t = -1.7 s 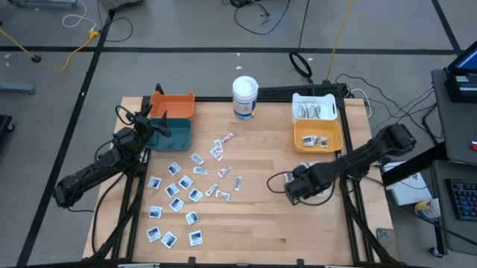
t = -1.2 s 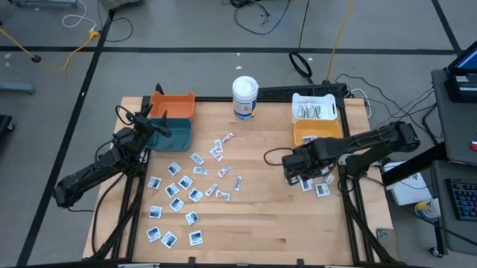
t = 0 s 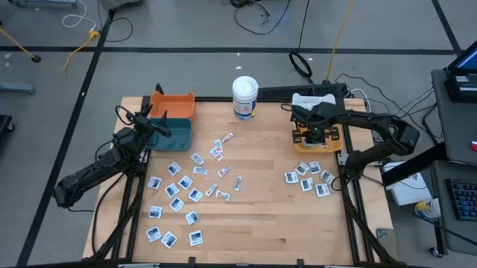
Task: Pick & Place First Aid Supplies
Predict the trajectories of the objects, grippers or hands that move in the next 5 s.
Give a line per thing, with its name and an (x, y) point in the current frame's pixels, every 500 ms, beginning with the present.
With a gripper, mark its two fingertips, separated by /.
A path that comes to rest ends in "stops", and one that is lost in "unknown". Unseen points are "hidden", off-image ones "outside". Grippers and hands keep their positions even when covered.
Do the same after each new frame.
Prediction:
square blue and white packet: (291, 177) (291, 177) (291, 177) (291, 177) (291, 177) hidden hidden hidden hidden hidden (315, 141)
robot's right gripper: (313, 139)/(314, 139) (309, 136)/(315, 136) (304, 139)/(314, 138) (297, 154)/(306, 151) (288, 170)/(295, 165) (287, 177)/(294, 172) (287, 179)/(290, 177) (290, 173)/(291, 173) (298, 159)/(298, 158) (314, 144)/(314, 144) (316, 136)/(317, 136)

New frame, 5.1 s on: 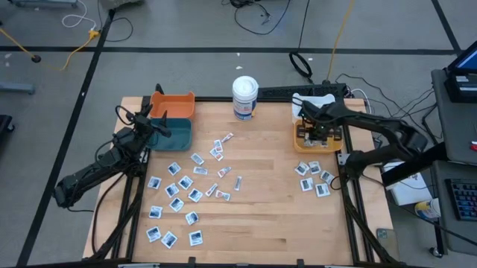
square blue and white packet: (306, 184) (306, 184) (306, 184) (306, 184) (306, 184) (306, 184) (306, 184) (306, 183) (306, 181) (309, 170) (316, 150)
robot's right gripper: (315, 136)/(315, 136) (312, 136)/(320, 137) (314, 143)/(323, 144) (310, 156)/(319, 156) (306, 171)/(315, 171) (301, 179)/(309, 177) (297, 181)/(305, 180) (304, 180)/(304, 180) (303, 177)/(303, 177) (308, 165)/(309, 165) (315, 143)/(315, 143)

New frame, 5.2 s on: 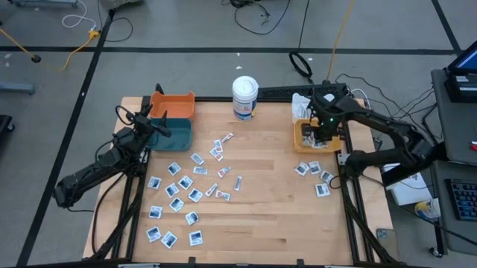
square blue and white packet: (322, 190) (322, 190) (322, 190) (322, 190) (322, 190) (322, 190) hidden hidden hidden (315, 175) (314, 162)
robot's right gripper: (318, 139)/(318, 139) (321, 134)/(322, 134) (318, 133)/(325, 133) (316, 143)/(324, 139) (318, 166)/(323, 158) (321, 185)/(324, 176) (318, 191)/(320, 182) (319, 190)/(319, 187) (314, 184)/(314, 184) (312, 172)/(312, 172) (314, 150)/(314, 150)

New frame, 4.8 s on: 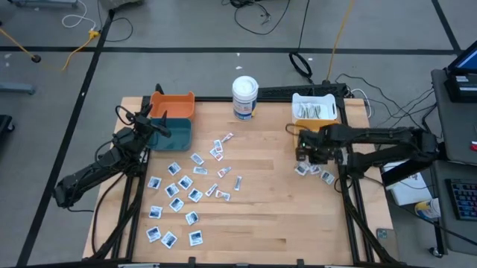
square blue and white packet: (313, 165) (314, 156) (316, 147) (317, 139) hidden hidden (315, 137) (315, 137) (315, 137) hidden hidden
square blue and white packet: (327, 177) (327, 177) (327, 177) (327, 177) (327, 177) (327, 177) (327, 177) (328, 178) (326, 178) (321, 172) (315, 165)
robot's right gripper: (313, 160)/(313, 160) (318, 141)/(319, 141) (322, 133)/(322, 133) (315, 131)/(322, 131) (310, 145)/(316, 144) (317, 166)/(321, 162) (321, 175)/(326, 167) (322, 179)/(326, 172) (323, 176)/(323, 175) (313, 169)/(313, 169) (312, 161)/(312, 161)

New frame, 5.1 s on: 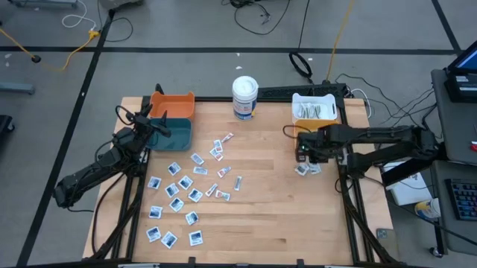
square blue and white packet: (314, 163) (316, 146) (320, 139) hidden hidden hidden (319, 137) (319, 137) hidden hidden hidden
robot's right gripper: (313, 158)/(313, 158) (318, 138)/(318, 138) (324, 130)/(324, 130) (319, 131)/(323, 131) (312, 139)/(320, 140) (309, 154)/(317, 154) (313, 168)/(320, 166) (313, 169)/(320, 167) (314, 167)/(314, 167) (314, 168)/(314, 168) (314, 154)/(314, 154)

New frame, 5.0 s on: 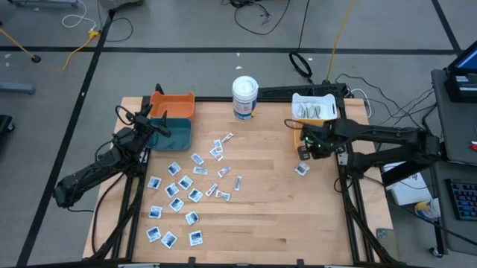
robot's right gripper: (314, 154)/(314, 154) (314, 136)/(314, 136) (308, 135)/(308, 135) (303, 135)/(304, 135) (303, 140)/(310, 136) (307, 151)/(311, 143) (303, 165)/(306, 156) (300, 170)/(302, 161) (299, 170)/(300, 168) (304, 168)/(305, 166) (312, 166)/(314, 165)

